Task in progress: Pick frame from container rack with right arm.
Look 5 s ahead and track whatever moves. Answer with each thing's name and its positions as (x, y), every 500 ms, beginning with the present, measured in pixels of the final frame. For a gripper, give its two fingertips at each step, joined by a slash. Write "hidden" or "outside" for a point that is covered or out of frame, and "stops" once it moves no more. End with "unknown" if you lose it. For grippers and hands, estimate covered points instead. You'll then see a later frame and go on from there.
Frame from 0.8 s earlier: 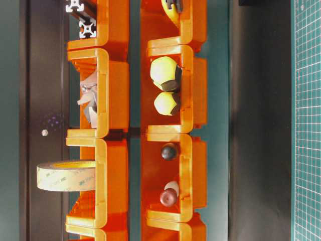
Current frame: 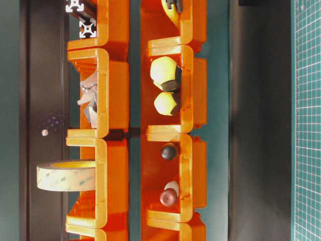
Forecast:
black aluminium extrusion frame: (90, 14) (90, 14) (90, 14) (90, 14) (90, 14) (90, 14) (80, 8) (34, 6) (39, 12) (116, 24) (267, 59)
black robot gripper: outside outside outside outside outside (54, 13)/(95, 12) (58, 7)/(80, 6) outside outside outside (234, 21)/(261, 7)

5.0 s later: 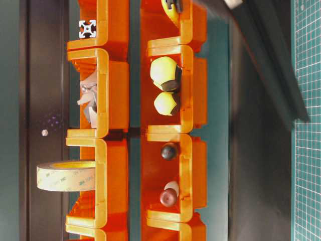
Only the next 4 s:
black aluminium extrusion frame: (267, 59) (289, 85) (311, 111) (319, 129) (319, 148) stops
black robot gripper: (234, 21)/(261, 7) (264, 59)/(288, 45) (294, 98)/(315, 83) (317, 98)/(320, 82) (320, 86)/(320, 69) (297, 69)/(282, 48) (193, 33)/(188, 18) outside outside

